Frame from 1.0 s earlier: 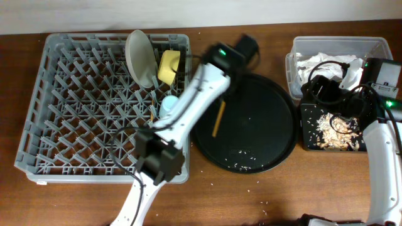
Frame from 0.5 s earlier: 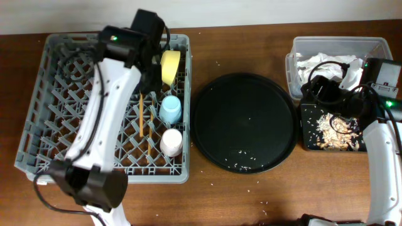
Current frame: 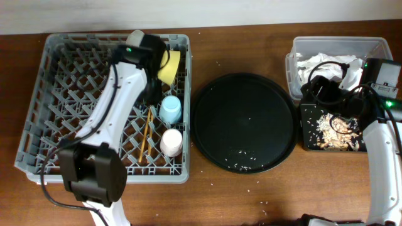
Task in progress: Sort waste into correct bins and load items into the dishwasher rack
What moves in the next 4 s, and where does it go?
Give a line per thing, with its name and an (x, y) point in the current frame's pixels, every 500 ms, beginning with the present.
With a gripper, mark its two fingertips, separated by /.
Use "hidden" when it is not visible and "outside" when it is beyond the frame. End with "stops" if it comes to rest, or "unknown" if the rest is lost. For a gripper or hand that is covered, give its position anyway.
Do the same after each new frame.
robot's left gripper: (135, 105)/(147, 105) (126, 68)/(164, 62) (126, 68)/(164, 63) (127, 68)/(164, 63) (127, 68)/(164, 63) (111, 64)/(149, 59) (91, 132)/(128, 129) (97, 144)/(133, 144) (97, 144)/(133, 144)
robot's right gripper: (303, 88)/(328, 102) (303, 88)/(328, 102) (292, 101)/(329, 100) (276, 137)/(308, 134) stops

